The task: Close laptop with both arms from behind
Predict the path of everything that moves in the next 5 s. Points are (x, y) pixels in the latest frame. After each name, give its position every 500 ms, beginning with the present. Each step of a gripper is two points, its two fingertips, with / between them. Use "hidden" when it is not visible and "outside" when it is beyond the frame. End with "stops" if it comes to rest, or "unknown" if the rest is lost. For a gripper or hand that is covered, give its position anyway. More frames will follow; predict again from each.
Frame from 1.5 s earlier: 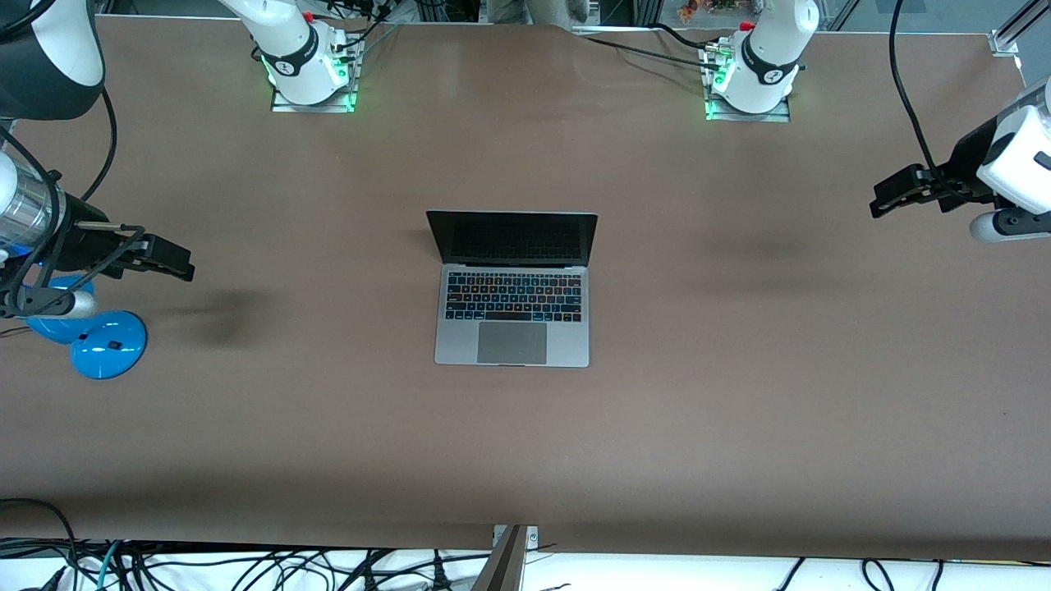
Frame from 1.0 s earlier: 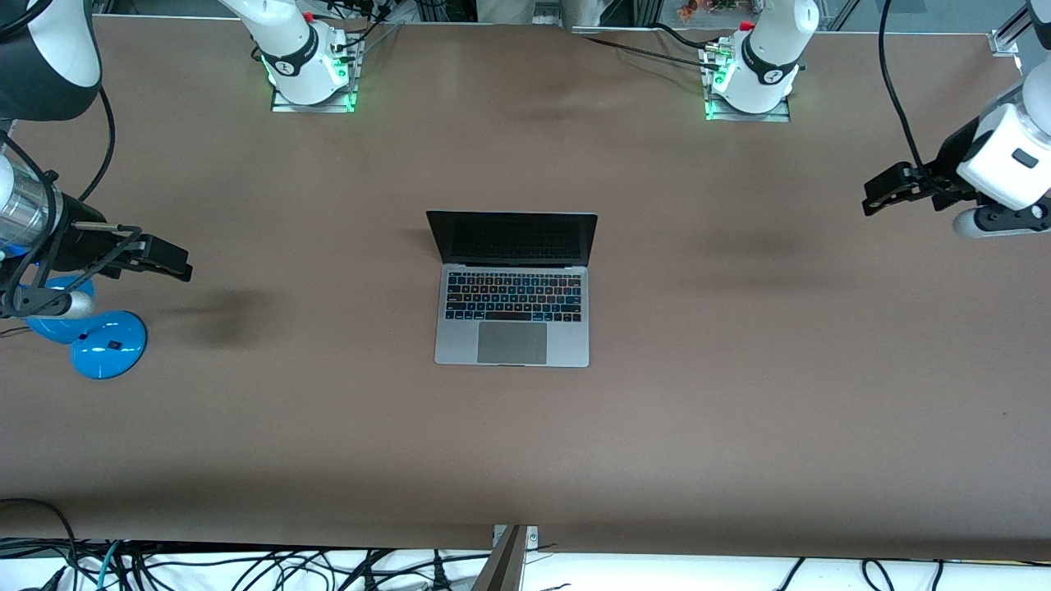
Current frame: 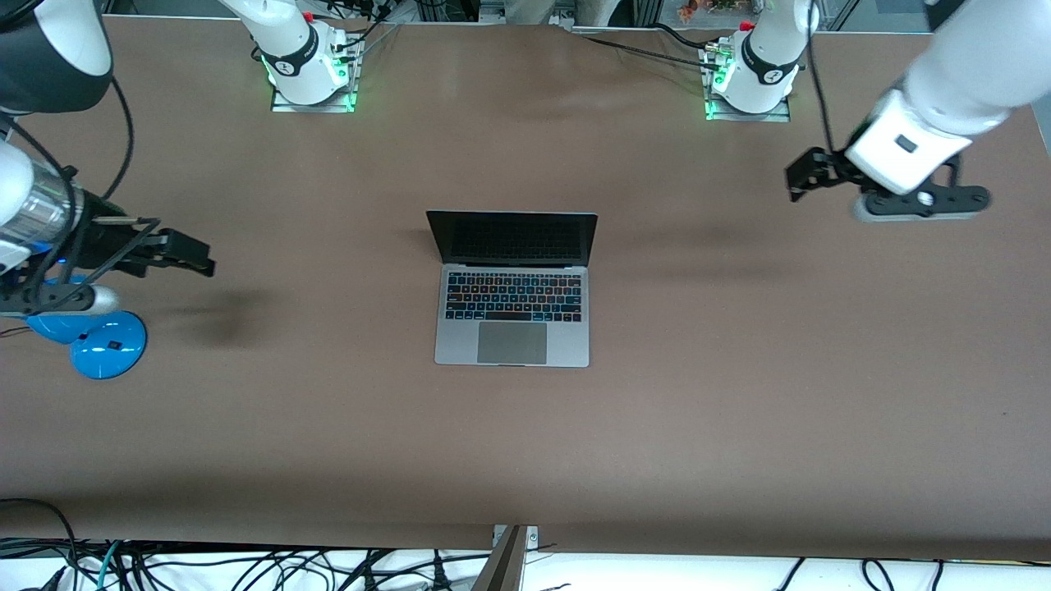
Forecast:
robot's left gripper: (793, 195)/(859, 193) (719, 171)/(782, 170) (653, 142)/(715, 140) (597, 130)/(652, 128) (576, 133)/(609, 131) (581, 148)/(581, 148) (590, 173)/(590, 173) (586, 205)/(587, 205) (583, 227)/(584, 227) (582, 233)/(582, 233) (582, 236)/(583, 236)
robot's right gripper: (148, 271)/(211, 270) (255, 244)/(317, 236) (333, 213)/(394, 211) (406, 188)/(458, 192) (441, 191)/(449, 192) (463, 181)/(465, 181) (471, 188)/(473, 188) (478, 192)/(480, 192) (485, 199)/(487, 199) (484, 217)/(487, 218) (482, 229)/(485, 229)

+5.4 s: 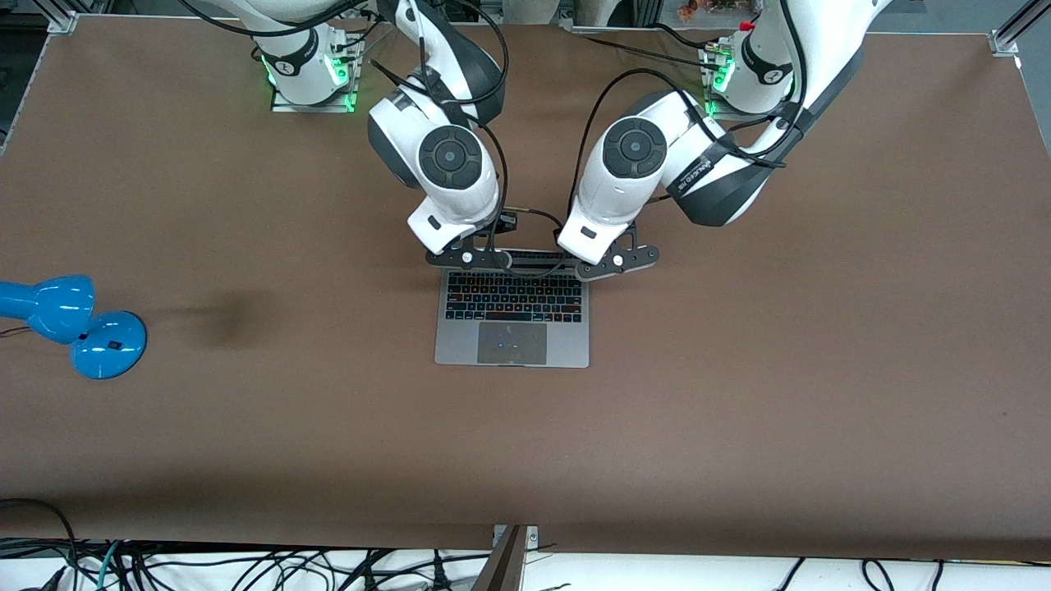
robot's left gripper: (583, 247)/(584, 247) (588, 264)/(589, 264) (593, 275)/(593, 275) (596, 283)/(596, 283) (591, 292)/(592, 292) (585, 303)/(585, 303) (585, 314)/(585, 314) (583, 326)/(583, 326) (573, 334)/(573, 334) stops
robot's right gripper: (480, 233)/(482, 233) (478, 251)/(481, 252) (474, 268)/(476, 268) (471, 274)/(474, 274) (471, 287)/(473, 287) (471, 299)/(473, 299) (471, 313)/(473, 313) (470, 320)/(472, 320) stops

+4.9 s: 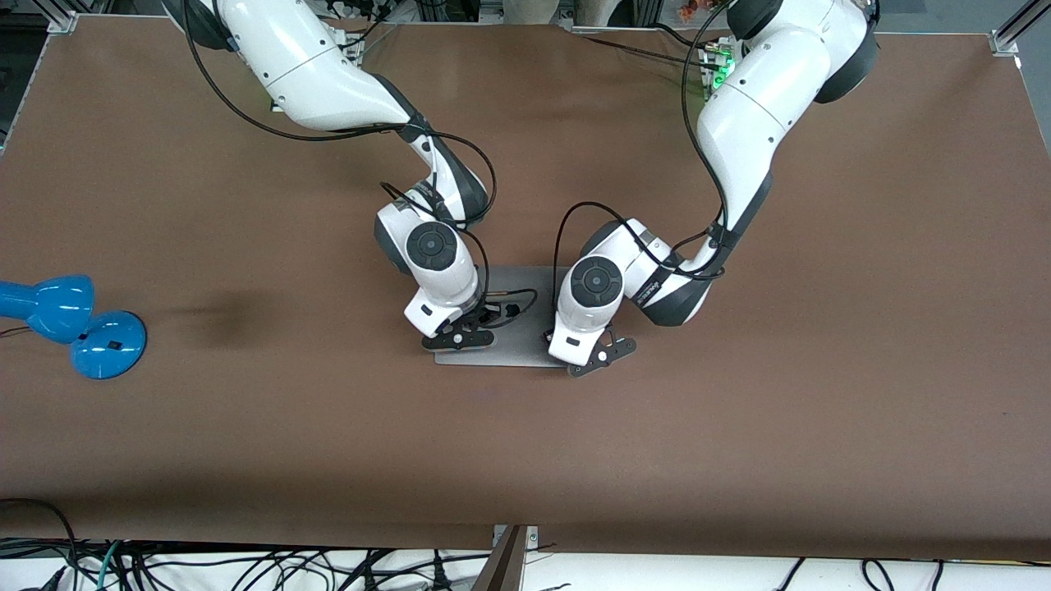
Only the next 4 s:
robot's left gripper: (572, 336)/(572, 336) (578, 346)/(587, 342) (600, 343)/(634, 326) (636, 310)/(685, 292) (687, 266)/(741, 250) (739, 253)/(795, 240) (831, 223)/(892, 218) (903, 200)/(970, 202) (904, 179)/(968, 177)
robot's right gripper: (471, 328)/(473, 328) (458, 320)/(465, 321) (434, 299)/(459, 300) (369, 273)/(425, 279) (258, 249)/(322, 257) (140, 255)/(209, 262) (66, 261)/(136, 266) (42, 262)/(114, 264) (59, 263)/(128, 263)

